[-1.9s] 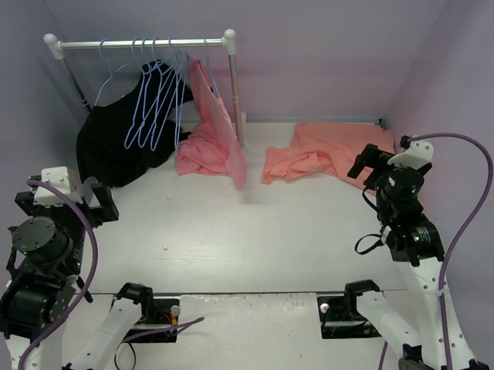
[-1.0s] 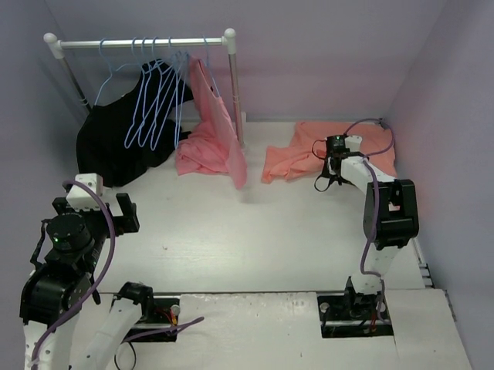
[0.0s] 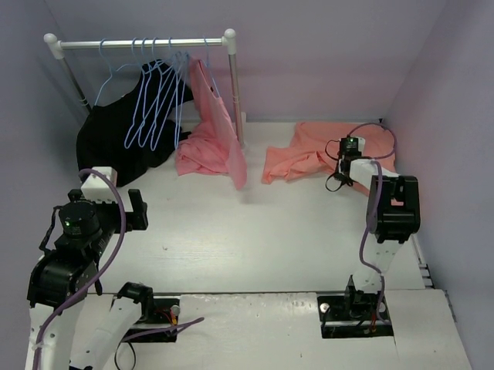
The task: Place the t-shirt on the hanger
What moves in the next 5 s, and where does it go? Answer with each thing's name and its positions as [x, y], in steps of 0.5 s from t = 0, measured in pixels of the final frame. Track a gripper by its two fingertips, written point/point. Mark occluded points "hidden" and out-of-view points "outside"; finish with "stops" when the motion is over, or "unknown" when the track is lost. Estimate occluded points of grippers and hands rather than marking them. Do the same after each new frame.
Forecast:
salmon t-shirt: [340, 156] [311, 171] [252, 213] [244, 236] [243, 256] [243, 256] [243, 257] [243, 257] [243, 227] [244, 187] [240, 180]
robot's left gripper: [109, 202]/[147, 202] [126, 182]/[162, 184] [127, 173]/[162, 175] [131, 178]/[165, 180] [188, 208]/[216, 207] [213, 203]/[235, 203] [216, 208]/[235, 207] [215, 214]/[232, 214] [221, 217]/[224, 217] [208, 134]/[210, 135] [164, 86]/[167, 88]
robot's right gripper: [342, 179]/[344, 180] [301, 156]/[304, 155] [227, 146]/[229, 145] [228, 177]/[230, 176] [247, 216]/[249, 214] [254, 224]/[256, 223] [260, 226]/[262, 224] [261, 227]/[263, 226] [263, 224]/[265, 223] [264, 154]/[266, 152] [266, 89]/[269, 87]

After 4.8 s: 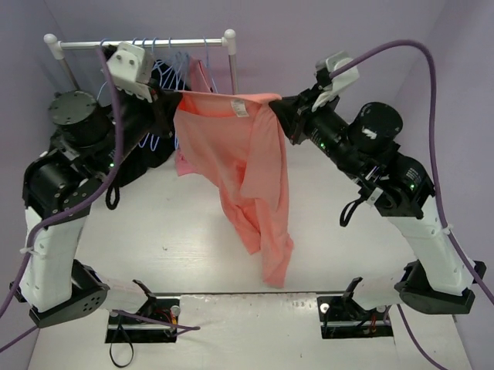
salmon t-shirt: [244, 166] [235, 196] [227, 225] stops
blue hanger: [178, 99] [178, 99] [178, 99] [178, 99] [178, 99] [178, 99] [179, 98] [181, 98] [179, 92] [172, 90] [168, 111]
robot's left gripper: [177, 92]/[180, 93] [166, 99]/[169, 101] [198, 210]/[200, 210] [203, 219]/[212, 219] [182, 169]/[208, 170] [158, 129]/[184, 129] [170, 124]/[190, 125] [179, 126]/[185, 127] [179, 118]/[181, 118] [170, 112]/[173, 112] [162, 120]/[165, 121]
robot's right gripper: [272, 101]/[275, 99] [258, 104]/[261, 101] [270, 211]/[272, 209] [261, 229]/[264, 227] [253, 225]/[268, 218] [251, 209]/[274, 199] [256, 209]/[280, 198] [259, 210]/[284, 200] stops

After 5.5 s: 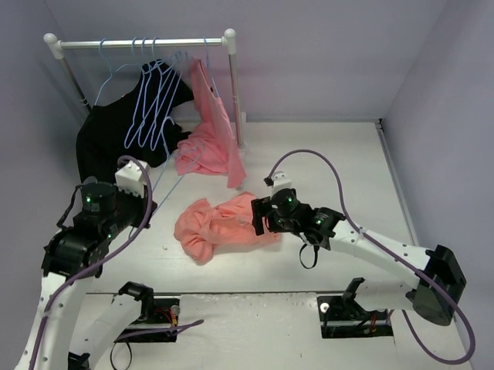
salmon t-shirt: [225, 227] [225, 227] [226, 227] [227, 227] [227, 227] [227, 227] [228, 226] [231, 226] [235, 224] [235, 224] [241, 220]
blue hanger: [167, 176] [188, 193] [192, 194] [194, 194] [196, 193] [197, 194] [201, 198] [210, 205] [219, 208] [225, 205] [232, 199]
robot's left gripper: [155, 203]/[158, 203] [169, 222]/[171, 223] [178, 224]/[180, 226] [175, 221]/[177, 223] [174, 219]/[176, 221] [175, 219]/[177, 221] [177, 220]/[179, 222] [184, 226]/[186, 228] [191, 228]/[192, 230] [196, 223]/[198, 225] [204, 219]/[205, 221]
robot's right gripper: [253, 223]/[277, 215] [257, 226]/[279, 219] [262, 200]/[284, 194] [254, 212]/[273, 211] [265, 213]/[283, 218] [263, 219]/[276, 223] [265, 223]/[274, 227] [282, 215]/[284, 216] [281, 198]/[283, 198] [277, 195]/[279, 195] [270, 187]/[272, 187]

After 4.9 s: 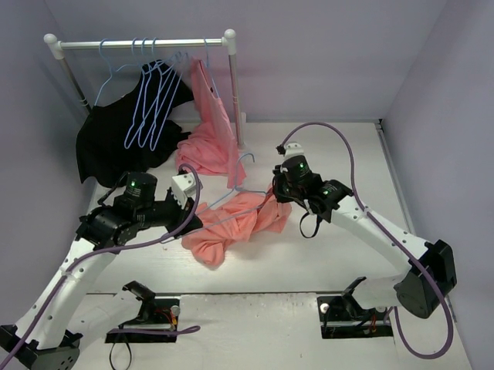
salmon t-shirt: [236, 224] [254, 211] [272, 200] [271, 201] [271, 203] [272, 203] [272, 203] [272, 203] [272, 203] [275, 202] [277, 198]
blue hanger: [231, 205] [236, 181] [224, 174] [210, 183] [213, 195] [212, 193] [221, 190] [228, 188] [241, 187] [254, 184] [264, 176]
robot's left gripper: [202, 222]/[203, 224] [212, 205]/[213, 207] [198, 200]/[200, 202] [190, 213]/[192, 215] [189, 221]/[191, 223] [184, 220]/[186, 222] [191, 214]/[193, 216] [196, 210]/[197, 212] [211, 209]/[212, 211] [224, 203]/[225, 205] [234, 192]/[235, 194]
robot's right gripper: [273, 191]/[275, 190] [268, 166]/[270, 165] [290, 159]/[292, 158] [279, 163]/[281, 162] [284, 160]/[286, 159] [285, 163]/[287, 162] [282, 165]/[284, 164] [280, 167]/[282, 166] [280, 168]/[281, 167] [278, 163]/[279, 162] [276, 157]/[278, 156]

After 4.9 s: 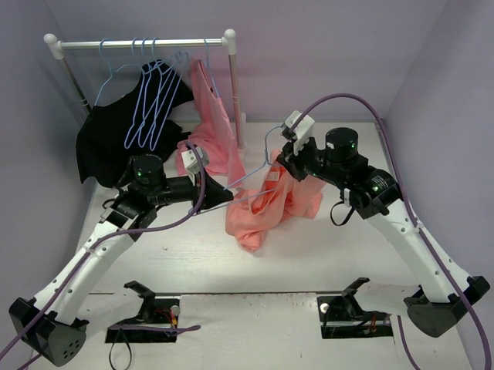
salmon t-shirt: [275, 199] [283, 195] [283, 193] [285, 191] [285, 191] [285, 192] [288, 193] [291, 195] stops
blue hanger: [263, 177] [269, 171] [279, 163] [283, 160] [282, 161] [282, 162] [283, 165] [283, 169] [286, 165] [289, 166] [296, 161]
robot's left gripper: [233, 194]/[234, 196] [236, 182]/[237, 184] [249, 183]/[250, 185] [253, 183]/[254, 184] [254, 179]/[255, 181] [254, 180]/[255, 182] [255, 183]/[255, 184] [253, 183]/[253, 185] [254, 178]/[254, 180] [255, 174]/[256, 176] [218, 137]/[238, 151]
robot's right gripper: [275, 158]/[277, 156] [280, 158]/[282, 156] [277, 157]/[278, 155] [270, 160]/[276, 153] [278, 161]/[289, 150] [301, 151]/[316, 140] [293, 158]/[304, 144] [291, 158]/[293, 153] [291, 155]/[294, 149] [290, 152]/[292, 148] [300, 151]/[302, 148]

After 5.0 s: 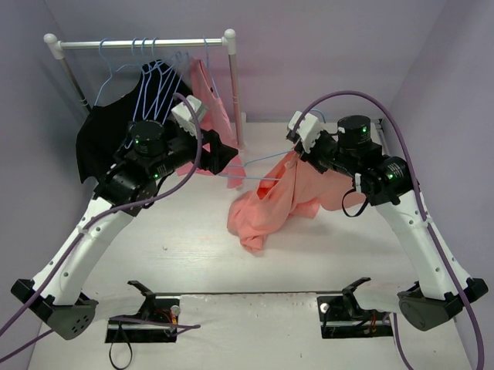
salmon t-shirt: [294, 194] [296, 193] [296, 193] [296, 193] [297, 195] [290, 193] [281, 191] [279, 183] [280, 156] [277, 176] [281, 178]
blue hanger: [296, 161] [299, 158] [299, 158] [299, 158] [301, 161] [301, 163] [295, 166] [293, 154] [303, 117] [292, 145] [291, 146]
robot's left gripper: [218, 137]/[238, 151] [234, 171]/[259, 175] [242, 182]/[268, 184] [247, 185]/[267, 185] [254, 190]/[258, 189] [230, 164]/[233, 164] [221, 151]/[223, 152] [235, 150]/[237, 151] [232, 115]/[235, 115] [239, 142]/[242, 143] [256, 141]/[259, 142]
robot's right gripper: [300, 151]/[302, 148] [304, 149]/[306, 145] [305, 149]/[307, 145] [304, 148]/[307, 145] [309, 151]/[311, 148] [311, 156]/[314, 153] [307, 159]/[310, 155] [301, 145]/[304, 142] [301, 102]/[305, 99] [293, 139]/[297, 136] [294, 136]/[298, 133]

